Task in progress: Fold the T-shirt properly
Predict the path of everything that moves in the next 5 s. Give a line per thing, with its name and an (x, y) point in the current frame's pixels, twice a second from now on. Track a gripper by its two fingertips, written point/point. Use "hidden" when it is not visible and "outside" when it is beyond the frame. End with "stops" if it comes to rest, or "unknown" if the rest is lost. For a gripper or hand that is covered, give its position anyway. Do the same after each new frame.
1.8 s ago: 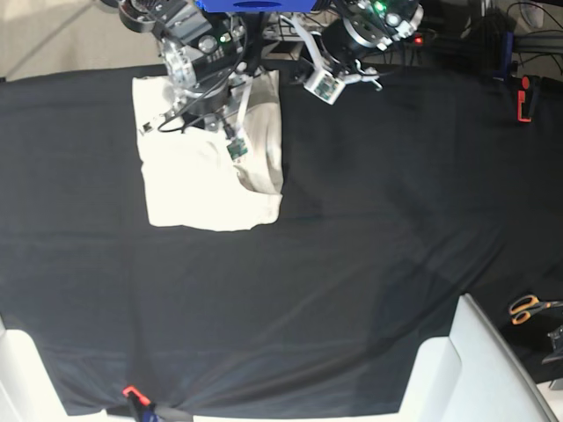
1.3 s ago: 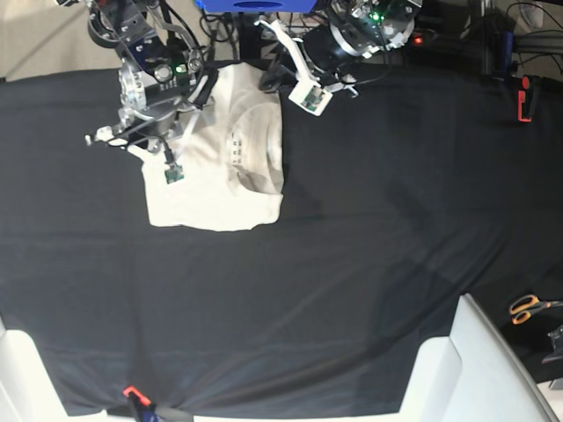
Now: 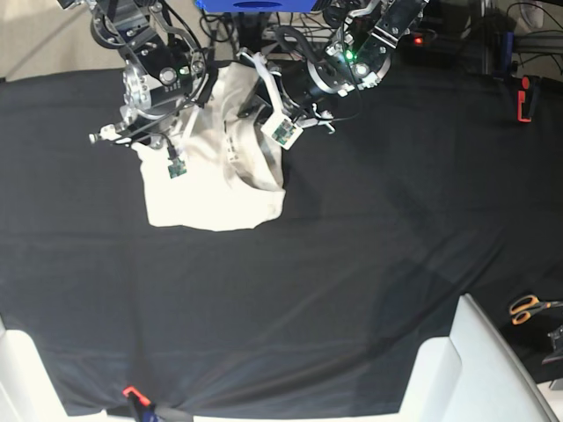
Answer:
white T-shirt: (212, 150) (215, 149) (216, 147) (217, 146) (217, 146) (217, 146) (217, 146) (217, 146) (217, 146) (223, 146) (237, 151)
robot's left gripper: (248, 120)/(242, 116) (261, 113)/(259, 112) (270, 103)/(269, 102) (277, 102)/(276, 101) (342, 117)/(323, 107) (332, 127)/(332, 127) (340, 131)/(304, 128) (286, 128)/(256, 120) (266, 147)/(236, 139) (256, 157)/(252, 157) (298, 161)/(294, 158)
robot's right gripper: (154, 147)/(153, 147) (154, 149)/(154, 149) (154, 149)/(154, 149) (155, 154)/(154, 154) (155, 156)/(154, 156) (159, 166)/(159, 166) (152, 165)/(151, 165) (152, 165)/(151, 165) (152, 165)/(151, 165) (133, 171)/(133, 171) (100, 180)/(99, 180)

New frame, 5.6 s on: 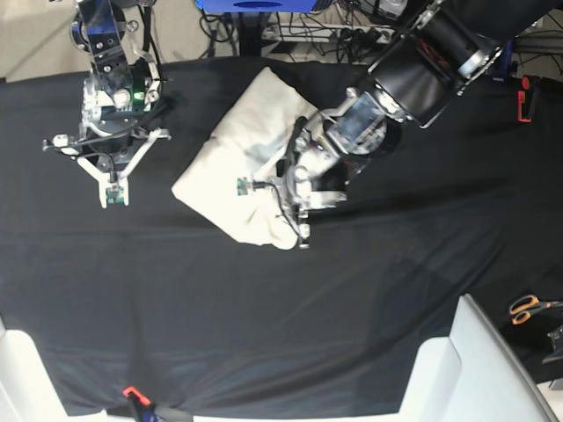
white T-shirt: (257, 162) (244, 154) (234, 149) (225, 144) (222, 145) (226, 149) (230, 164) (230, 165) (230, 162) (232, 164) (233, 166)
robot's left gripper: (291, 192)/(291, 187) (249, 194)/(250, 189) (223, 190)/(225, 185) (216, 184)/(218, 179) (214, 187)/(216, 183) (225, 191)/(229, 184) (214, 256)/(235, 215) (214, 252)/(235, 211) (225, 260)/(234, 211) (248, 263)/(237, 218) (263, 256)/(242, 220)
robot's right gripper: (105, 174)/(104, 174) (104, 170)/(104, 170) (103, 170)/(103, 170) (60, 167)/(59, 167) (59, 171)/(59, 171) (59, 171)/(59, 171) (59, 171)/(59, 171) (60, 170)/(60, 170) (60, 170)/(60, 170) (62, 170)/(62, 170) (69, 170)/(68, 170)

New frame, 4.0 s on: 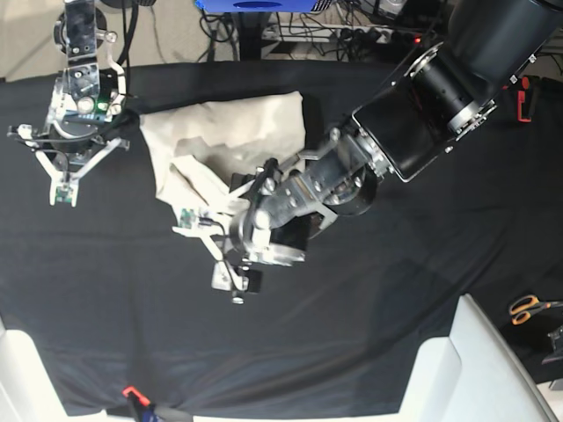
white T-shirt: (230, 162) (232, 164) (233, 166) (234, 167) (234, 168) (234, 168) (234, 170) (235, 172) (236, 176) (237, 183) (237, 185)
robot's left gripper: (225, 260)/(234, 211) (248, 263)/(237, 218) (263, 256)/(242, 220) (273, 261)/(245, 234) (270, 261)/(243, 233) (270, 260)/(243, 233) (271, 260)/(243, 233) (273, 260)/(246, 232) (274, 271)/(247, 240) (290, 286)/(263, 250) (259, 220)/(259, 220)
robot's right gripper: (60, 170)/(60, 170) (62, 170)/(62, 170) (69, 170)/(68, 170) (80, 171)/(80, 171) (180, 159)/(180, 159) (229, 177)/(228, 178) (229, 209)/(229, 209) (222, 244)/(222, 244) (221, 250)/(220, 250) (219, 264)/(218, 264) (153, 214)/(152, 214)

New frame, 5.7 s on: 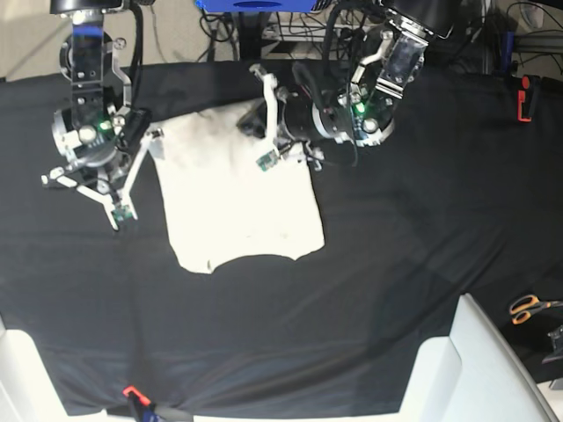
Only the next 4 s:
white T-shirt: (238, 183) (238, 176) (238, 174) (238, 174) stops
robot's left gripper: (243, 128)/(242, 128) (253, 106)/(252, 106) (274, 90)/(274, 90) (256, 119)/(256, 119) (274, 105)/(273, 105) (281, 126)/(281, 125) (341, 100)/(341, 99) (374, 44)/(373, 44) outside
robot's right gripper: (116, 182)/(115, 183) (115, 172)/(115, 172) (118, 182)/(118, 182) (183, 158)/(183, 159) (177, 133)/(177, 133) (165, 160)/(164, 160) (99, 172)/(99, 172) (75, 89)/(74, 89) outside

